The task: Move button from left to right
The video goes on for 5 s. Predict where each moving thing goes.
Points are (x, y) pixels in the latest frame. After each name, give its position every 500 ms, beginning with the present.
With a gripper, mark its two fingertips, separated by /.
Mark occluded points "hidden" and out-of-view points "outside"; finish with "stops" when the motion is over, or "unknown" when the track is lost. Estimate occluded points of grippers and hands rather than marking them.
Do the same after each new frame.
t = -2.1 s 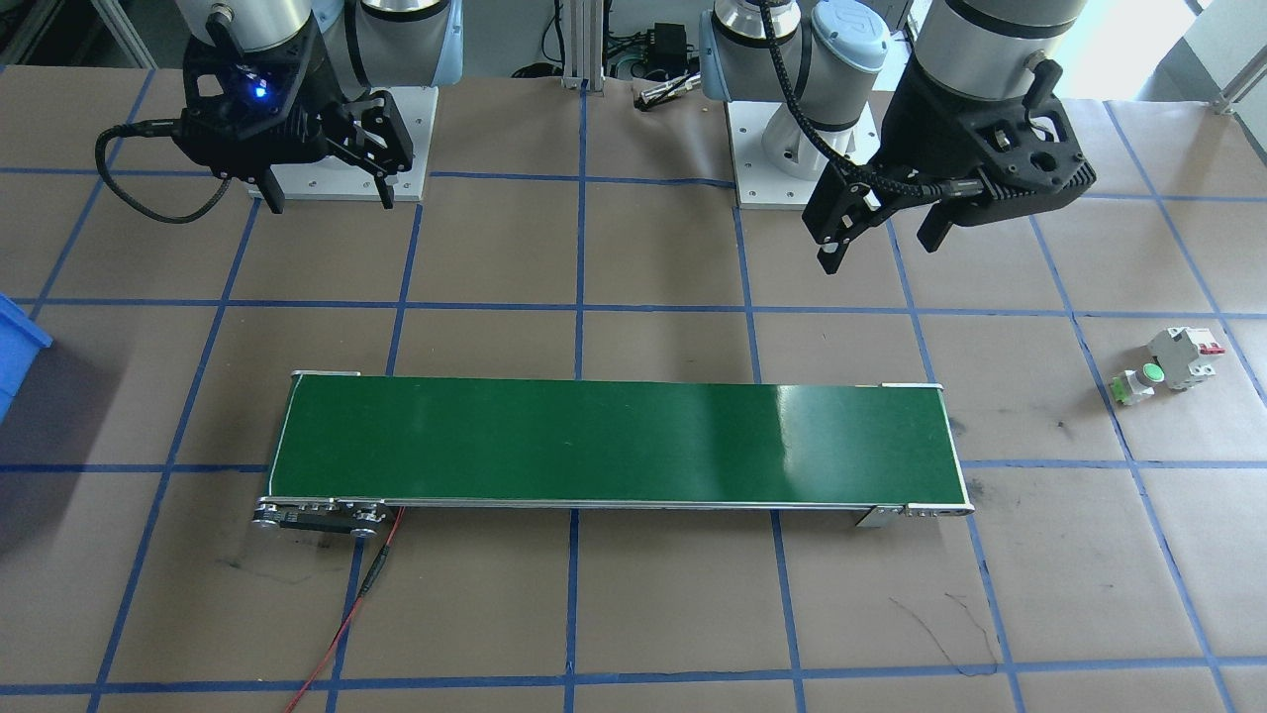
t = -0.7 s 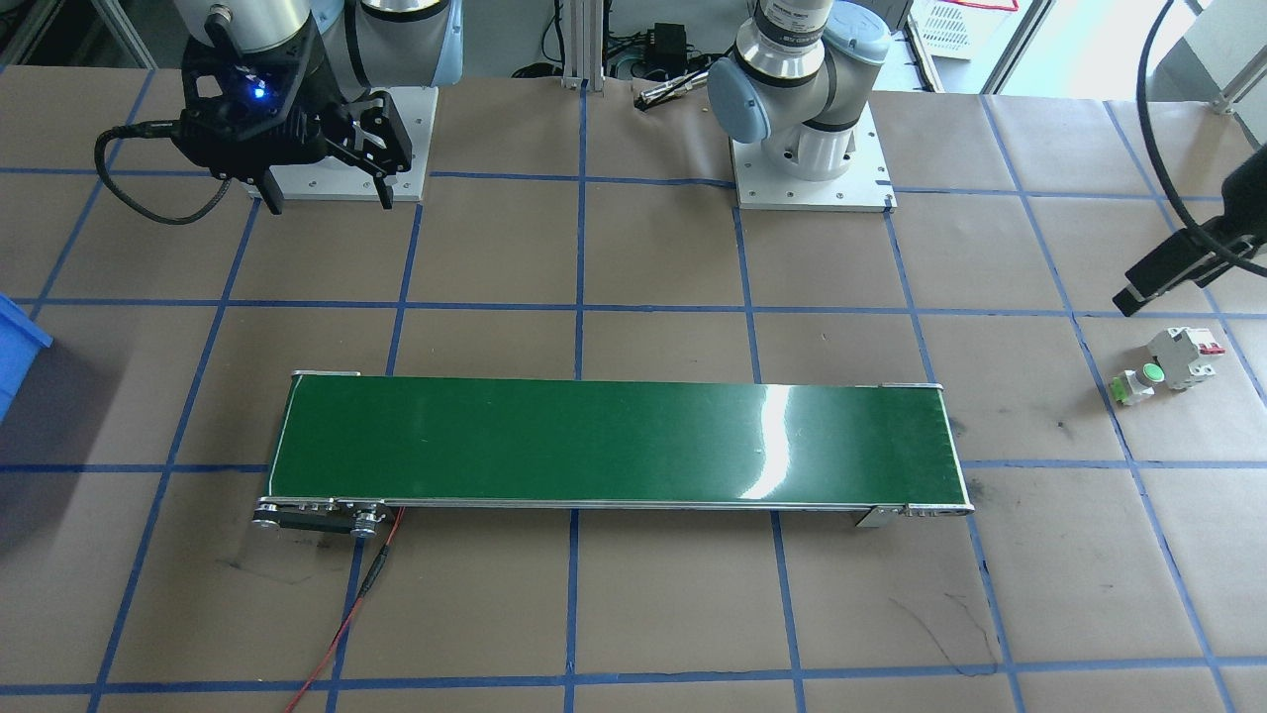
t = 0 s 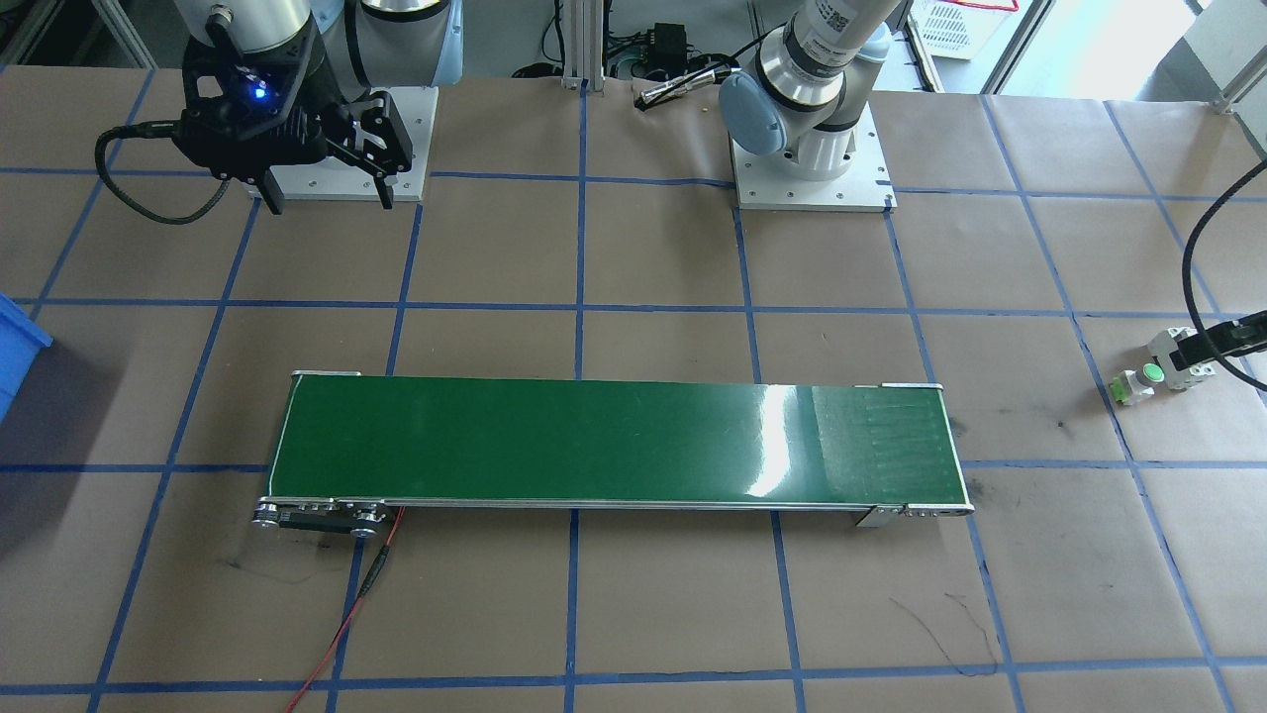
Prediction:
green push button with white base: (1136, 384) (1136, 384) (1136, 384) (1136, 384) (1136, 384) (1136, 384) (1136, 384) (1137, 379) (1139, 371) (1140, 363) (1078, 371)
right gripper: (1176, 362)/(1223, 353) (1173, 361)/(1207, 350) (1157, 364)/(1190, 359) (1129, 369)/(1173, 377) (1119, 376)/(1162, 388) (1115, 382)/(1154, 395) (1118, 387)/(1147, 397) (1121, 381)/(1145, 393) (1125, 370)/(1145, 385) (1129, 359)/(1146, 376) (1070, 367)/(1085, 386)

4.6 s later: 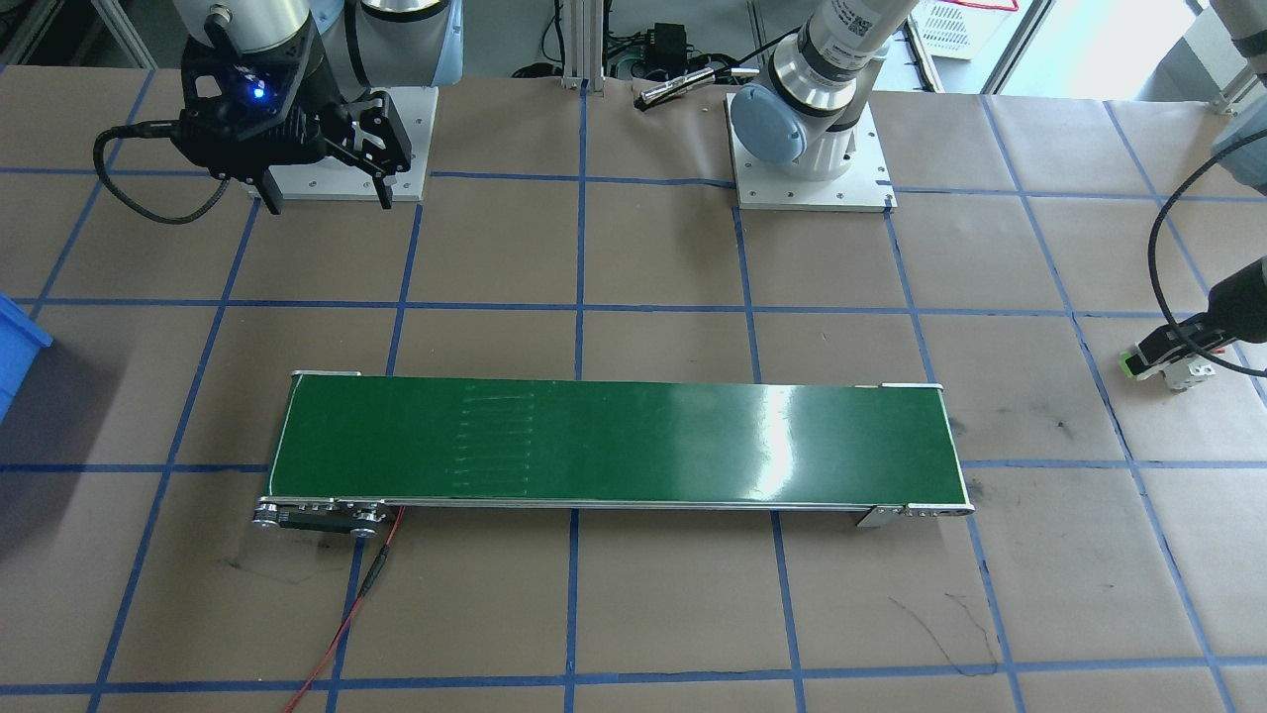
green push button with white base: (1140, 360) (1055, 375) (970, 389) (891, 403) (887, 415) (883, 426) (872, 430) (859, 432) (829, 434) (777, 434) (726, 432)
left gripper: (277, 212)/(388, 208) (277, 212)/(388, 208) (277, 212)/(388, 208) (277, 212)/(388, 208) (277, 212)/(388, 208) (277, 212)/(388, 208) (277, 214)/(388, 210) (277, 217)/(388, 213) (280, 226)/(389, 222) (285, 245)/(392, 239) (315, 316)/(408, 310)
right gripper: (1130, 356)/(1146, 374) (1048, 371)/(1063, 390) (965, 385)/(980, 405) (889, 399)/(902, 421) (886, 409)/(896, 432) (883, 419)/(890, 444) (884, 426)/(887, 451) (884, 432)/(884, 458) (887, 439)/(885, 464) (893, 445)/(889, 469) (899, 434)/(914, 444)

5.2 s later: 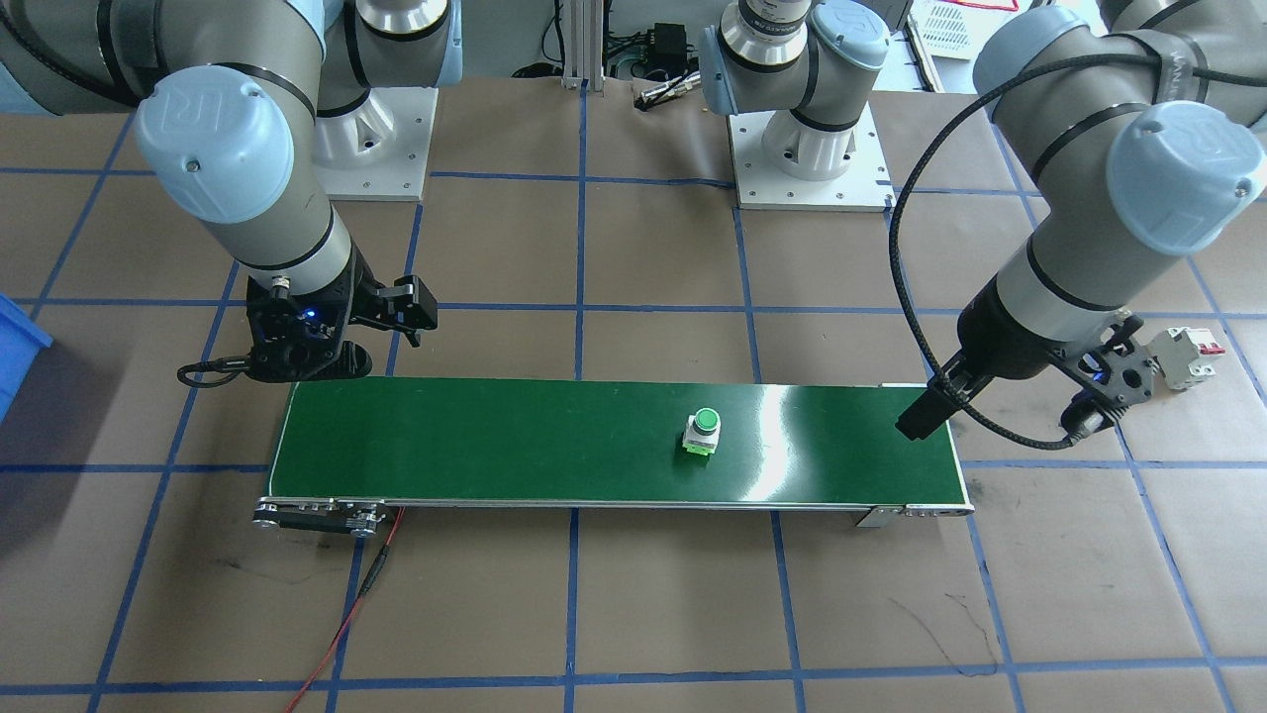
green push button with white base: (701, 432) (651, 430) (613, 430) (564, 429) (504, 428) (450, 428) (379, 427) (281, 426) (183, 425) (131, 424) hidden
left gripper: (331, 351)/(416, 345) (344, 373)/(424, 369) (348, 387)/(419, 382) (361, 394)/(426, 389) (385, 398)/(445, 393) (403, 415)/(454, 411) (377, 428)/(419, 424) (281, 430)/(315, 425) (186, 431)/(210, 425) (135, 432)/(154, 426) outside
right gripper: (903, 428)/(926, 432) (912, 382)/(993, 360) (889, 351)/(996, 334) (861, 309)/(979, 302) (837, 257)/(959, 255) (830, 246)/(950, 243) (827, 240)/(946, 236) (827, 230)/(943, 227) (826, 221)/(941, 219) (824, 224)/(938, 222) (821, 243)/(933, 240)

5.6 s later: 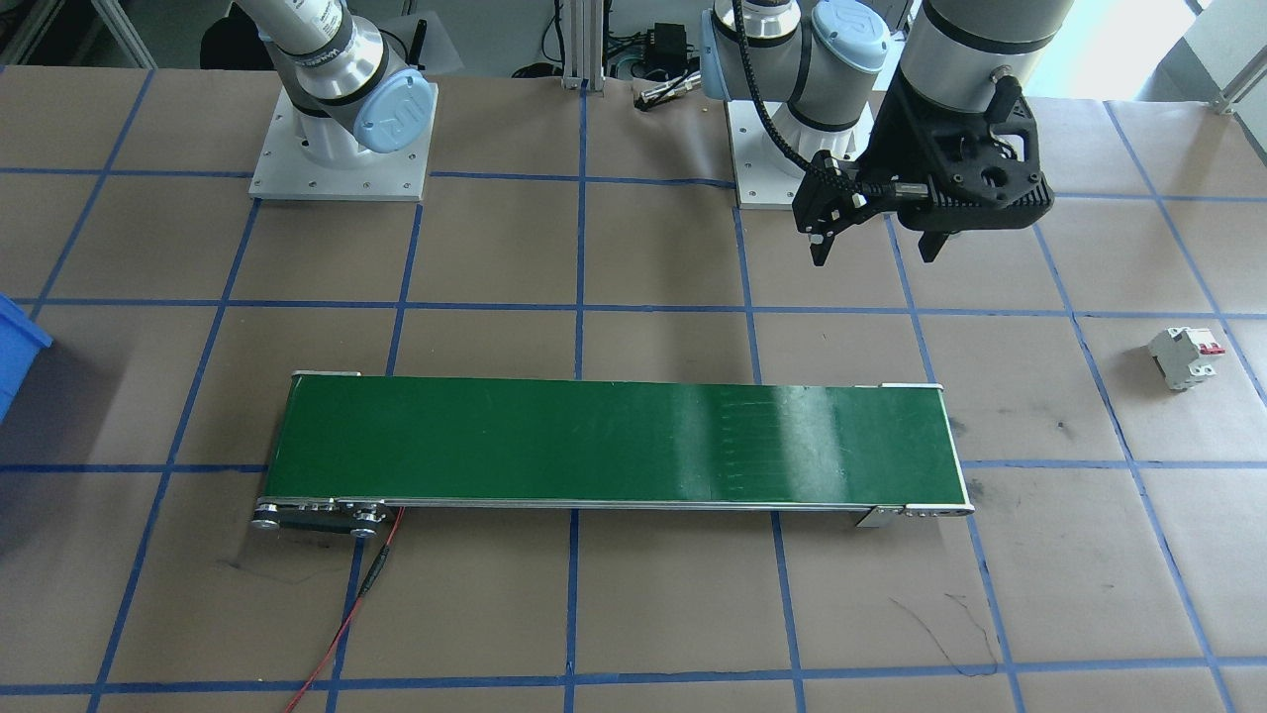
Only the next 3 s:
right gripper: (818, 265)/(926, 261) (814, 265)/(923, 263) (811, 267)/(920, 265) (811, 273)/(919, 271) (810, 279)/(917, 277) (808, 289)/(916, 287) (806, 302)/(915, 299)

